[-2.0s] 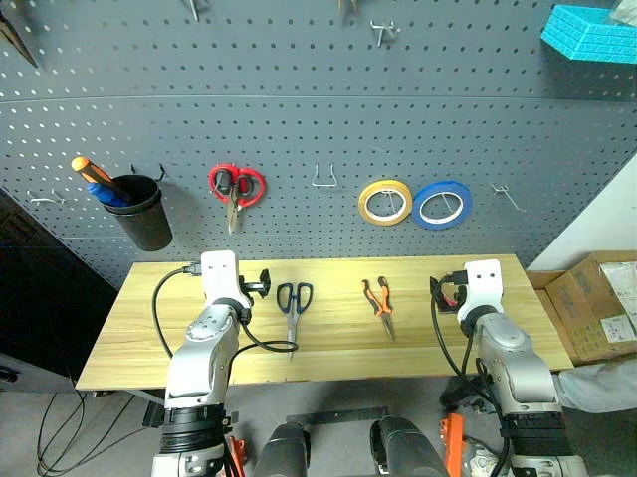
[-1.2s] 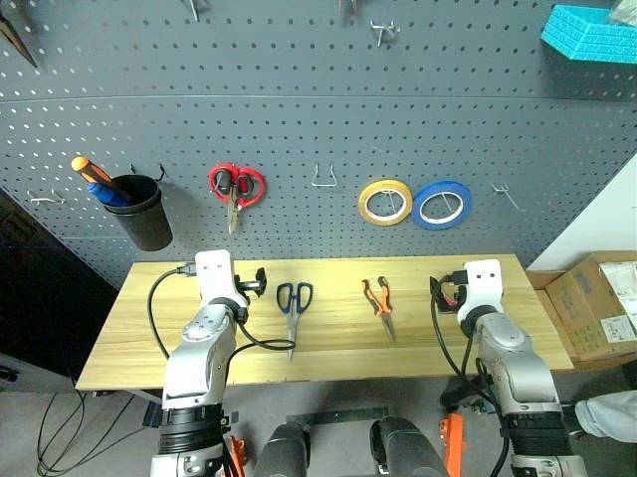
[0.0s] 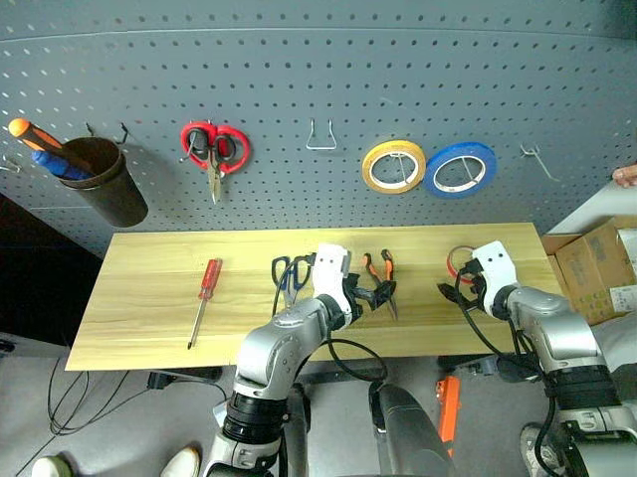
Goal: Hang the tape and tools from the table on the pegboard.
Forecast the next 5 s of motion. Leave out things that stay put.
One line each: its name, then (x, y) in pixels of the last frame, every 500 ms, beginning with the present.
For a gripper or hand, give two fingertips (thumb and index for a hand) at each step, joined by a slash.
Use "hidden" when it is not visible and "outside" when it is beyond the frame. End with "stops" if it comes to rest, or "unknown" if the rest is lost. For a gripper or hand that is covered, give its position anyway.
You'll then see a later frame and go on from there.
red tape roll: (465, 264) (468, 257) (471, 249) (481, 250) (484, 260) (529, 244) (543, 196) (555, 151) (560, 144) (550, 147) (538, 142)
orange and black pliers: (382, 281) (383, 275) (384, 269) (382, 267) (384, 267) (379, 265) (371, 264) stops
blue scissors: (291, 289) (289, 283) (288, 277) (286, 276) (288, 275) (279, 278) stops
red screwdriver: (205, 299) (202, 295) (199, 290) (195, 290) (197, 288) (186, 295) stops
left gripper: (348, 270)/(394, 282) (369, 274)/(412, 285) (390, 278)/(430, 289) (397, 276)/(437, 285) (399, 268)/(439, 275) (421, 254)/(463, 266) (420, 234)/(460, 243) (429, 223)/(472, 230) (435, 218)/(479, 225) (432, 209)/(476, 216) (404, 224)/(446, 231)
right gripper: (438, 285)/(475, 266) (442, 273)/(479, 258) (446, 262)/(483, 249) (463, 258)/(477, 253) (465, 266)/(472, 263) (498, 252)/(506, 249) (503, 209)/(512, 206) (512, 169)/(522, 165) (520, 159)/(529, 155) (514, 160)/(526, 156) (485, 205)/(508, 197)
human hand: (623, 185)/(613, 177) (621, 188)/(606, 180) (619, 192)/(600, 182) outside outside outside outside outside outside outside outside

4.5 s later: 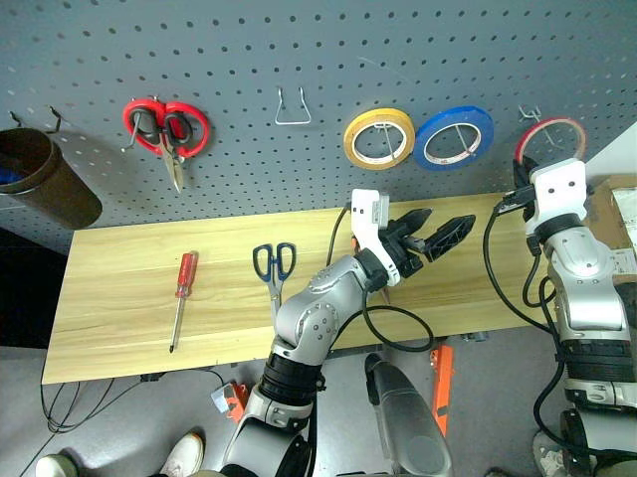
red tape roll: (550, 147) (538, 142) (525, 137) (522, 137) (532, 136) (535, 135) (537, 136) (538, 139) (539, 139) stops
orange and black pliers: (371, 264) (371, 264) (370, 264) (371, 264) (373, 263) (374, 262) (375, 263) (378, 264) (377, 266) (384, 272) (384, 181)
left gripper: (432, 209)/(476, 216) (404, 224)/(446, 231) (376, 238)/(417, 245) (331, 266)/(373, 271) (301, 290)/(344, 294) (290, 301)/(334, 304) (292, 302)/(336, 305) (294, 300)/(337, 304) (297, 291)/(340, 295) (299, 283)/(342, 286) (300, 256)/(346, 257)
right gripper: (514, 160)/(526, 156) (485, 205)/(508, 197) (456, 249)/(490, 237) (411, 272)/(450, 256) (375, 277)/(417, 263) (357, 278)/(398, 266) (358, 274)/(392, 265) (369, 267)/(386, 263) (370, 269)/(386, 264) (376, 276)/(394, 263) (370, 192)/(398, 179)

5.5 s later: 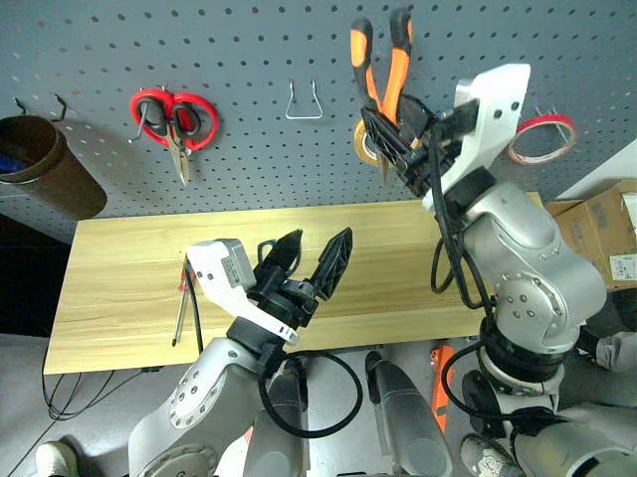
orange and black pliers: (383, 89) (373, 36) (336, 8) (323, 44) (320, 68) (310, 89) (315, 93) (321, 94) stops
left gripper: (301, 230)/(350, 228) (260, 228)/(308, 222) (244, 231)/(292, 224) (247, 230)/(295, 223) (250, 232)/(299, 225) (253, 236)/(301, 230) (253, 237)/(302, 230) (254, 238)/(303, 231) (255, 242)/(304, 237) (250, 262)/(301, 259) (246, 279)/(296, 279)
right gripper: (363, 108)/(401, 95) (347, 51)/(390, 40) (307, 0)/(356, 0) (300, 38)/(342, 28) (302, 81)/(339, 69) (292, 101)/(328, 84) (289, 114)/(331, 90) (287, 126)/(336, 95) (295, 151)/(341, 114) (319, 222)/(349, 180) (331, 285)/(348, 237)

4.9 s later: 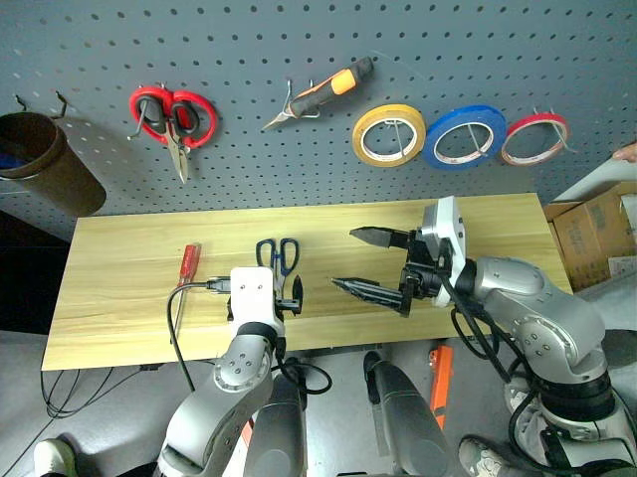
blue scissors: (279, 274) (279, 274) (279, 273) (279, 273) (279, 273) (276, 270) (271, 265) (271, 263) (279, 270) (276, 263) (266, 238)
left gripper: (248, 276)/(298, 275) (239, 292)/(288, 292) (245, 286)/(293, 286) (248, 280)/(297, 279) (247, 279)/(296, 278) (251, 279)/(289, 278) (258, 278)/(278, 278) (265, 278)/(275, 278) (276, 283)/(285, 282) (273, 277)/(283, 276) (261, 254)/(272, 252)
right gripper: (330, 280)/(349, 233) (331, 306)/(344, 252) (334, 326)/(339, 266) (350, 332)/(350, 275) (357, 329)/(357, 275) (357, 321)/(359, 269) (356, 316)/(359, 264) (356, 311)/(359, 260) (356, 307)/(360, 256) (355, 292)/(365, 241) (351, 260)/(371, 215)
human hand: (628, 161)/(613, 156) (622, 163)/(605, 160) (621, 161)/(604, 160) (622, 163)/(606, 162) (620, 161)/(604, 161) (620, 161)/(602, 162) (619, 161)/(602, 162) (615, 173)/(593, 170) (601, 223)/(563, 205) (610, 236)/(590, 236) (627, 237)/(609, 238)

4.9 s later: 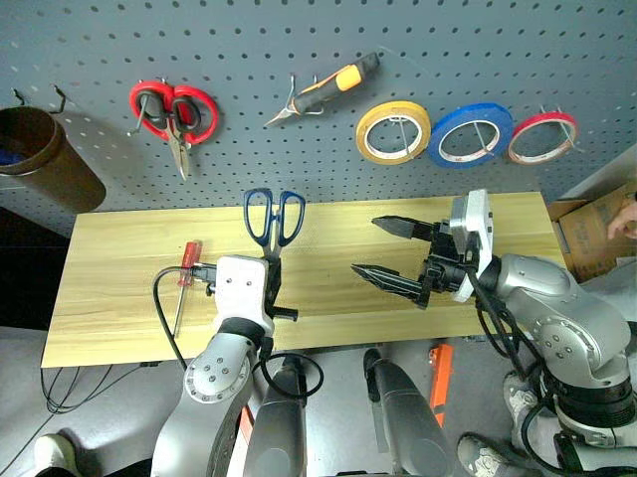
red tape roll: (542, 138) (541, 141) (531, 147) (526, 162) (525, 174) (525, 176) (523, 177) (520, 177) (518, 177) (516, 176) (524, 163)
orange and black pliers: (324, 89) (328, 92) (329, 102) (337, 117) (342, 128) (343, 130) (343, 131) (343, 132) (343, 132) (341, 132) (336, 119)
blue scissors: (272, 243) (244, 214) (223, 197) (199, 188) (201, 181) (207, 180) (218, 179) (220, 177) (218, 174) (220, 166) (211, 155)
left gripper: (266, 258)/(277, 257) (241, 234)/(253, 232) (224, 218)/(238, 215) (205, 211)/(220, 208) (208, 206)/(221, 202) (215, 203)/(228, 199) (225, 204)/(238, 200) (217, 203)/(251, 198) (204, 202)/(264, 197) (208, 218)/(268, 215) (194, 255)/(253, 251)
right gripper: (351, 266)/(371, 221) (349, 235)/(372, 192) (349, 216)/(373, 176) (344, 209)/(368, 169) (341, 205)/(365, 164) (341, 203)/(366, 163) (341, 206)/(367, 165) (342, 208)/(368, 168) (342, 210)/(369, 170) (342, 235)/(366, 191) (327, 273)/(346, 226)
human hand: (627, 236)/(609, 236) (626, 244)/(610, 246) (622, 249)/(606, 251) (621, 260)/(604, 262) (620, 271)/(603, 273) (619, 273)/(602, 275) (618, 274)/(601, 276) (624, 276)/(610, 278) (632, 279)/(622, 279) outside outside

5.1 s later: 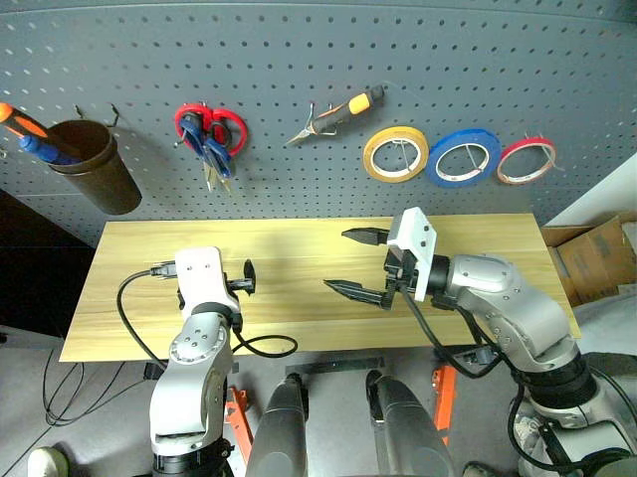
red tape roll: (526, 160) (546, 145) (554, 141) (560, 137) (567, 134) (572, 133) (570, 131) (569, 132) (577, 139) (563, 150) (549, 164)
orange and black pliers: (335, 115) (337, 93) (337, 86) (337, 80) (335, 78) (338, 75) (336, 73) (340, 73) (352, 76) (347, 91) (350, 109)
blue scissors: (209, 152) (196, 140) (188, 136) (179, 130) (179, 130) (179, 128) (166, 124) (171, 124) (191, 126) (196, 136) (212, 148)
red screwdriver: hidden (194, 284) (191, 281) (189, 279) (187, 278) (187, 278) (186, 278) (199, 281) (244, 280) (220, 229) (148, 169)
left gripper: (190, 263)/(249, 259) (149, 283)/(208, 279) (136, 290)/(191, 289) (140, 293)/(192, 294) (146, 291)/(197, 293) (157, 271)/(204, 272) (171, 266)/(199, 266) (191, 269)/(205, 267) (235, 268)/(249, 265) (214, 216)/(229, 213) (141, 161)/(158, 158)
right gripper: (323, 281)/(341, 234) (296, 300)/(317, 252) (297, 308)/(319, 261) (299, 311)/(323, 266) (306, 314)/(329, 268) (317, 316)/(340, 270) (323, 312)/(345, 267) (325, 308)/(347, 264) (328, 283)/(350, 241) (332, 217)/(354, 183) (330, 195)/(350, 163)

